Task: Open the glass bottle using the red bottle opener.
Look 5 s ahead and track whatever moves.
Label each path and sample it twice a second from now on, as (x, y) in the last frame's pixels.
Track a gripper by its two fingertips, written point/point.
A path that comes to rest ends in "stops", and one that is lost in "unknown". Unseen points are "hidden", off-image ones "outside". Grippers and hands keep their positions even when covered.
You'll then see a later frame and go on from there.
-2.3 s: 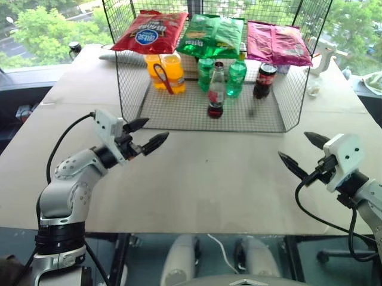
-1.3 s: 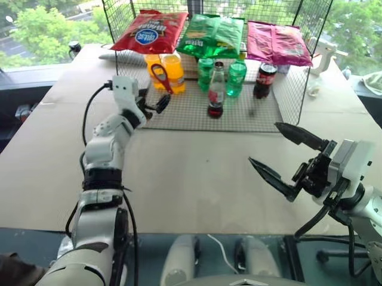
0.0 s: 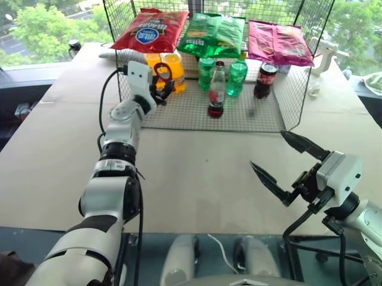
red bottle opener: (164, 77) (167, 76) (167, 80) (179, 91) (197, 107) (215, 123) (216, 128) (249, 136) (283, 142) (296, 145) (295, 146)
left gripper: (158, 76)/(174, 81) (165, 79)/(169, 81) (165, 84)/(168, 86) (177, 96)/(180, 98) (194, 112)/(196, 114) (210, 127)/(213, 130) (209, 130)/(212, 134) (197, 112)/(209, 121) (198, 91)/(216, 104) (208, 82)/(227, 95) (213, 79)/(228, 89)
right gripper: (249, 161)/(280, 131) (248, 161)/(278, 132) (248, 160)/(276, 133) (240, 159)/(265, 137) (221, 152)/(242, 136) (202, 145)/(218, 135) (201, 144)/(211, 139) (242, 146)/(246, 143) (283, 148)/(286, 146) (297, 151)/(301, 148) (297, 152)/(300, 149)

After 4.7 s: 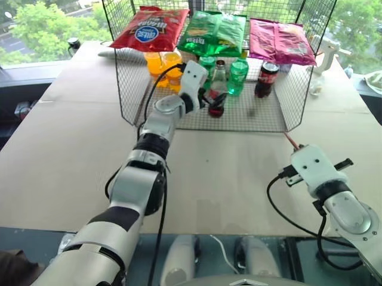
red bottle opener: (295, 145) (295, 147) (294, 147) (290, 147) (289, 146) (282, 142) (253, 124) (242, 118) (240, 118) (237, 119) (233, 120)
glass cola bottle: (218, 91) (218, 91) (216, 91) (219, 124) (218, 141) stops
red bottle cap: (220, 63) (222, 64) (217, 63) (219, 96) (222, 117) (221, 117) (222, 117) (221, 117) (224, 118) (229, 118) (223, 118)
left gripper: (210, 82)/(227, 94) (215, 78)/(229, 86) (214, 77)/(227, 85) (220, 109)/(228, 124) (215, 120)/(225, 142) (215, 117)/(226, 140) (218, 121)/(226, 137) (218, 122)/(228, 141) (223, 123)/(229, 138) (225, 121)/(231, 135) (223, 123)/(230, 139)
right gripper: (297, 151)/(300, 148) (297, 153)/(300, 150) (295, 153)/(299, 149) (291, 152)/(295, 148) (290, 151)/(295, 148) (283, 147)/(287, 143) (255, 126)/(258, 122) (245, 121)/(248, 116) (243, 120)/(245, 116) (240, 121)/(242, 116) (236, 121)/(239, 117)

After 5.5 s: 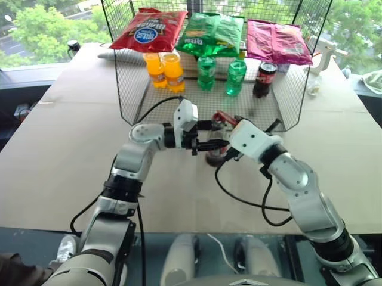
red bottle opener: (229, 120) (230, 121) (227, 119) (224, 119) (226, 113) (227, 112) (232, 112) (233, 111) (234, 110) (231, 110) (227, 108)
red bottle cap: (218, 117) (218, 117) (217, 116) (217, 117) (219, 114) (220, 114) (225, 114) (226, 113) (228, 113) (224, 112) (221, 109)
right gripper: (233, 122)/(235, 117) (233, 124)/(235, 119) (230, 120)/(232, 115) (230, 118)/(230, 111) (232, 110)/(231, 102) (233, 107)/(231, 99) (238, 107)/(236, 100) (239, 106)/(237, 99) (241, 106)/(239, 99) (238, 106)/(236, 99) (235, 106)/(234, 99)

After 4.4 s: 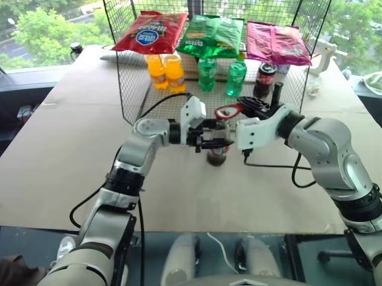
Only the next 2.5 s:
red bottle opener: (232, 110) (228, 109) (265, 121) (263, 152) (257, 158) (255, 157)
left gripper: (225, 125)/(235, 142) (224, 125)/(233, 142) (222, 125)/(233, 142) (222, 126)/(233, 142) (219, 123)/(233, 146) (218, 120)/(230, 147)
right gripper: (239, 105)/(237, 99) (236, 106)/(234, 99) (260, 132)/(263, 128) (254, 163)/(257, 159) (257, 154)/(274, 144) (259, 142)/(284, 127)

